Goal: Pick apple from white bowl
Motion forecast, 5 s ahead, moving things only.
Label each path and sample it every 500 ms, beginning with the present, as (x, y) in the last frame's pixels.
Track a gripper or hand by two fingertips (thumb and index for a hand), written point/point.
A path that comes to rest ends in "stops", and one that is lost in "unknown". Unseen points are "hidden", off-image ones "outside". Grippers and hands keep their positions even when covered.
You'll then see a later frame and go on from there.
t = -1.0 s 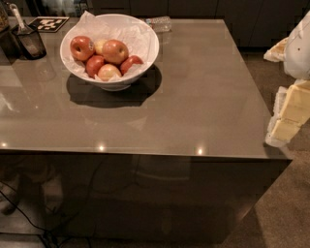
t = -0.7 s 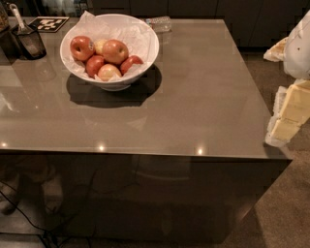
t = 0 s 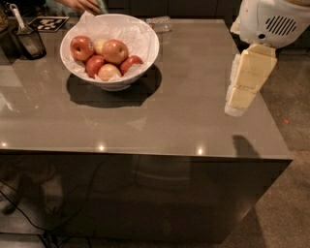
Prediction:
robot gripper: (233, 113)/(232, 31) (200, 89)/(208, 11) (178, 73)/(191, 3) (162, 62)/(178, 1) (148, 53)/(167, 0) (136, 45)/(158, 0) (123, 37)/(149, 0) (105, 47)/(138, 10) (96, 49)/(131, 13) (96, 56)/(131, 22) (96, 63)/(130, 32)
human hand: (99, 5)/(99, 12) (98, 10)/(100, 16) (91, 13)/(92, 18) (80, 14)/(78, 19) outside outside outside outside outside outside outside

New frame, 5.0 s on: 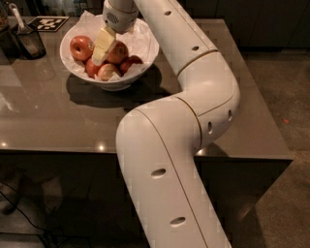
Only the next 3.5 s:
red-yellow apple: (115, 51) (115, 51) (115, 51) (116, 51) (116, 50) (114, 47) (113, 40) (112, 35)
robot gripper: (96, 63)/(130, 32) (98, 65)/(129, 37) (100, 63)/(124, 42) (103, 61)/(122, 45) (103, 60)/(122, 45) (101, 56)/(120, 41) (99, 49)/(118, 34) (98, 45)/(118, 30)

